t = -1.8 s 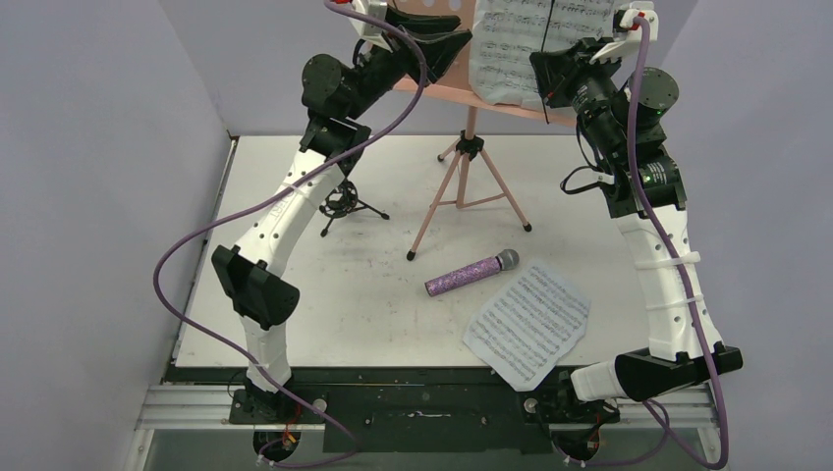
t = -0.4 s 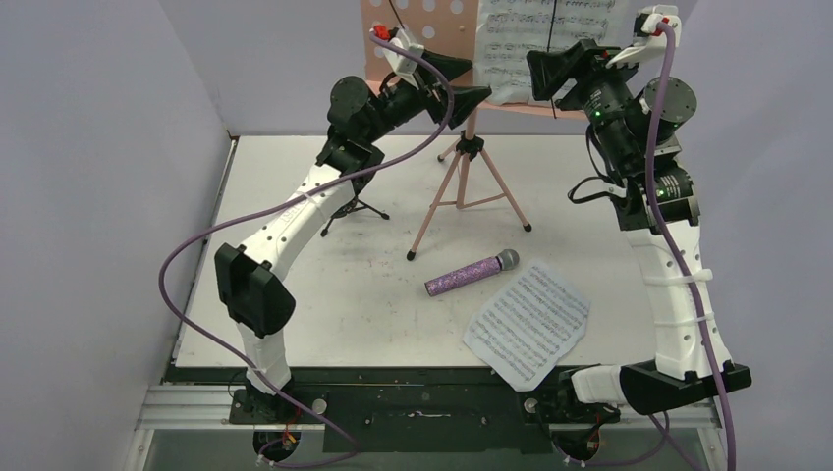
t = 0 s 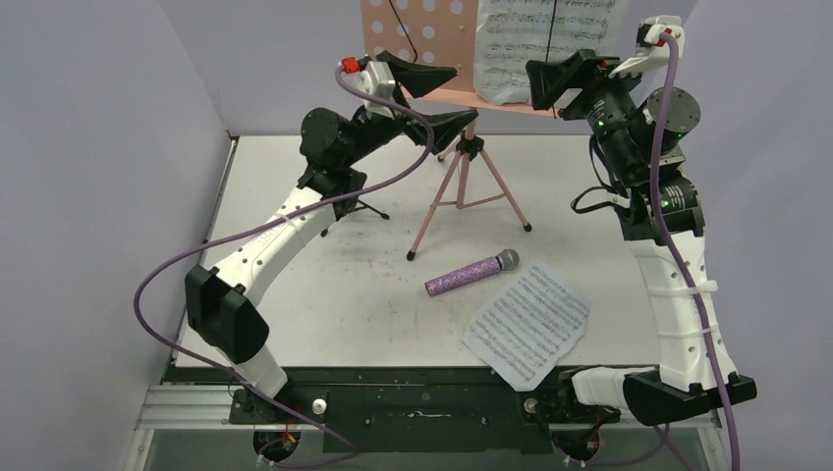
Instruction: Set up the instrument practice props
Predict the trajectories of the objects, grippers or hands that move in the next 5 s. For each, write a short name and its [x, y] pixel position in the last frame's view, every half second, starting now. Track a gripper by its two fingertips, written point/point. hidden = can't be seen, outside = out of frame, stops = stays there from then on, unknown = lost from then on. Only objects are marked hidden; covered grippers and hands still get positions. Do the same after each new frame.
sheet music page: [527, 325] [527, 325] [527, 325] [527, 325] [527, 325] [527, 325] [530, 327] [520, 319] [497, 303] [474, 288] [464, 292]
robot's left gripper: [456, 71]/[476, 110] [440, 135]/[459, 181] [453, 245]/[468, 281] [450, 279]/[474, 302] [456, 294]/[482, 315] [470, 313]/[488, 330] [482, 319]/[486, 324] [481, 316]/[482, 317] [469, 289]/[471, 291] [426, 287]/[428, 288] [394, 277]/[411, 285]
robot's right gripper: [531, 62]/[572, 62] [533, 107]/[578, 106] [532, 185]/[573, 188] [531, 231]/[572, 243] [538, 248]/[578, 266] [537, 245]/[576, 263] [538, 242]/[576, 259] [539, 237]/[578, 253] [533, 218]/[571, 233] [528, 216]/[566, 231] [519, 223]/[555, 238]

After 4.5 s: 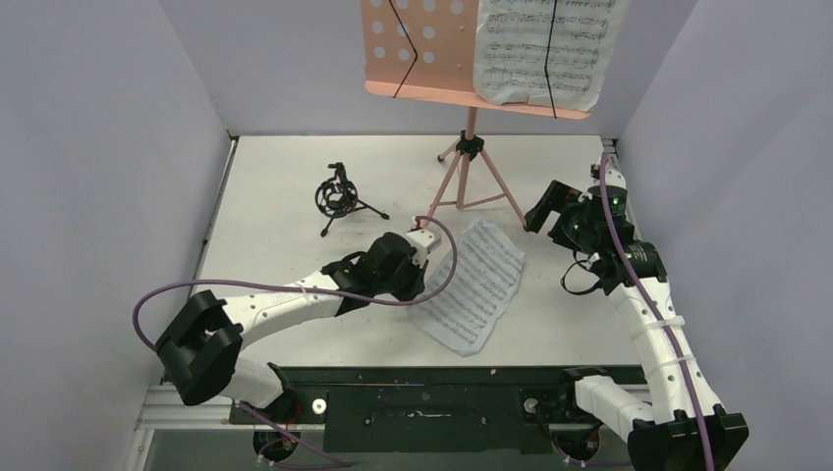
sheet music page: [470, 286] [463, 293] [457, 299] [452, 304] [452, 304] [457, 265] [448, 225] [448, 206] [455, 205] stops
robot's left gripper: [422, 287]/[424, 288] [393, 275]/[411, 283] [403, 273]/[421, 282] [409, 288]/[426, 298] [419, 295]/[425, 299] [427, 272]/[429, 273] [418, 242]/[420, 243] [421, 234]/[422, 236] stops
robot's right gripper: [528, 216]/[565, 231] [519, 224]/[554, 239] [507, 255]/[539, 271] [499, 261]/[529, 278] [498, 259]/[528, 276] [502, 243]/[530, 258] [502, 226]/[527, 238] [494, 210]/[513, 218] [485, 201]/[499, 203] [484, 198]/[493, 198] [477, 199]/[484, 198]

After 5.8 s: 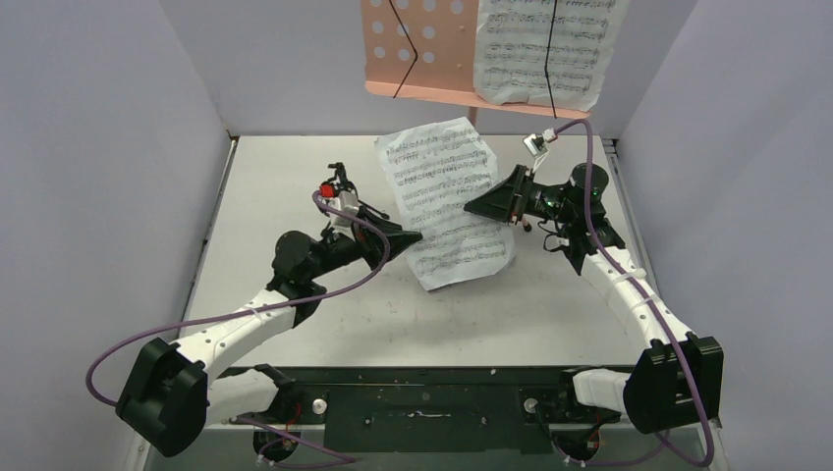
sheet music page: [446, 203] [455, 193] [463, 179] [474, 156] [484, 133] [497, 95] [506, 58] [513, 40] [518, 35] [517, 33] [509, 33]
robot's left gripper: [421, 231]/[422, 233] [413, 223]/[419, 236] [397, 218]/[415, 244] [371, 212]/[398, 232] [358, 212]/[389, 226] [363, 177]/[393, 190] [367, 122]/[396, 130] [363, 68]/[387, 64] [390, 50]/[406, 41] [412, 48]/[423, 42] [420, 50]/[422, 49]
robot's right gripper: [465, 206]/[466, 206] [471, 198]/[472, 198] [482, 193]/[483, 192] [500, 184]/[501, 183] [502, 164]/[504, 163] [506, 117]/[508, 115] [515, 60]/[517, 58] [518, 38]/[521, 37] [525, 31]/[527, 30] [516, 29]/[519, 28] [515, 26]/[517, 25]

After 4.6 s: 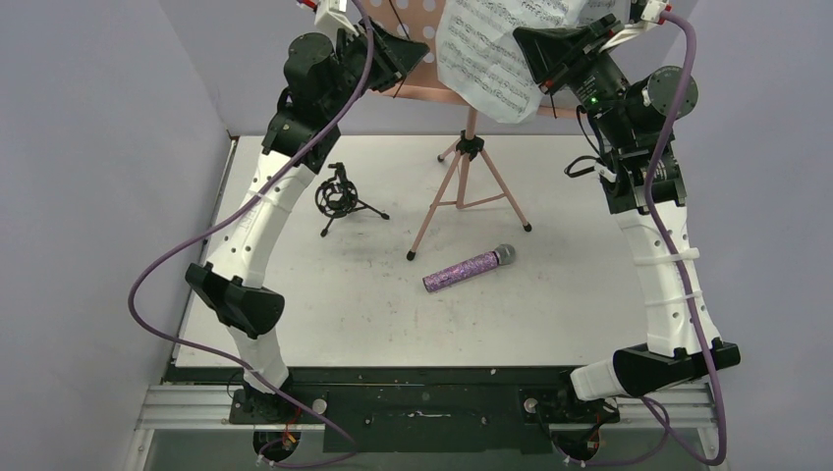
sheet music page: [515, 33] [507, 33] [493, 31] [485, 30] [477, 30] [471, 30] [466, 29] [462, 29] [449, 32] [436, 34] [427, 36]
sheet music page: [547, 42] [548, 42] [550, 43] [556, 45] [566, 51] [564, 50] [554, 45] stops
robot's left gripper: [416, 51]/[425, 46] [420, 50]/[422, 49] [421, 52]/[423, 52] [425, 55]/[428, 55] [431, 64]/[433, 64] [433, 65]/[435, 67] [426, 68]/[428, 69] stops
robot's right gripper: [516, 29]/[519, 27] [512, 27]/[514, 26] [503, 25]/[505, 24] [500, 22]/[503, 21] [501, 18]/[504, 18] [499, 13]/[501, 12] [494, 13]/[496, 12] [492, 14]/[495, 14] [463, 22]/[465, 20] [448, 26]/[450, 25] [446, 29]/[449, 27]

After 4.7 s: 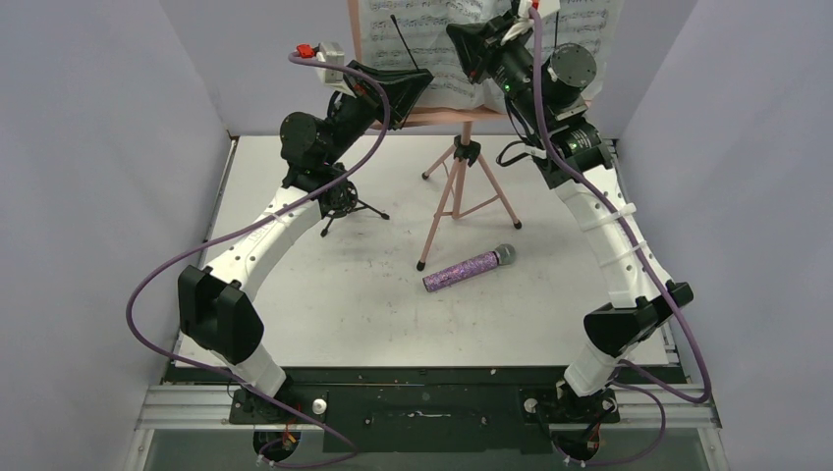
sheet music page: [429, 35] [424, 37] [419, 40] [412, 42] [405, 43] stops
robot's left gripper: [429, 71]/[431, 73] [429, 71]/[431, 73] [427, 71]/[429, 73] [414, 59]/[421, 66] [409, 55]/[419, 65] [402, 55]/[417, 69] [392, 64]/[413, 81] [386, 71]/[411, 91] [378, 98]/[403, 125] [352, 151]/[381, 178] [345, 188]/[377, 204]
robot's right gripper: [446, 27]/[449, 25] [442, 40]/[445, 39] [433, 48]/[436, 46] [435, 48]/[446, 42] [458, 33]/[469, 28] [465, 26]/[470, 24] [461, 29]/[474, 25] [465, 44]/[511, 31] [468, 93]/[515, 72] [467, 151]/[509, 127] [464, 195]/[500, 174]

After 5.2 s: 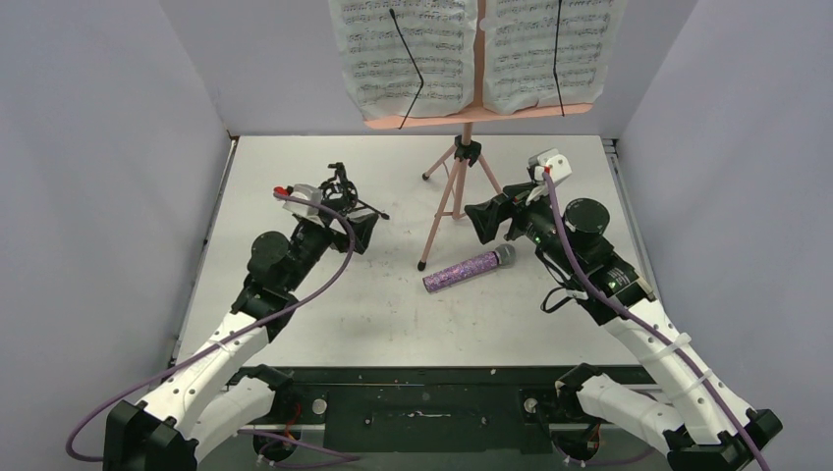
black tripod microphone holder: [342, 199] [342, 199] [342, 199] [342, 199] [342, 202] [341, 207] [340, 225] [354, 253] [366, 274] [369, 280] [370, 285]
robot's left gripper: [342, 199]/[377, 213] [324, 185]/[364, 195] [317, 173]/[358, 178] [317, 174]/[357, 173] [328, 178]/[352, 178] [335, 179]/[343, 179] [330, 199]/[338, 198] [345, 237]/[354, 235] [351, 250]/[359, 246] [354, 255]/[361, 250] [338, 261]/[374, 237]
robot's right gripper: [466, 206]/[502, 187] [466, 209]/[503, 192] [467, 214]/[503, 199] [468, 217]/[504, 204] [469, 219]/[505, 207] [470, 218]/[507, 207] [471, 218]/[509, 207] [471, 218]/[509, 208] [472, 220]/[509, 210] [475, 220]/[514, 212] [478, 219]/[516, 212]

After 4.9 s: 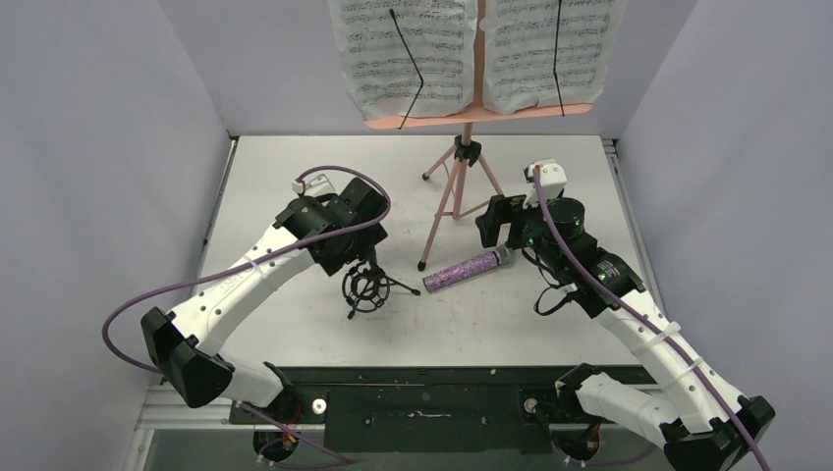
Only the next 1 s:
robot's left gripper: [340, 261]/[373, 239] [325, 235]/[364, 211] [378, 204]/[420, 207]

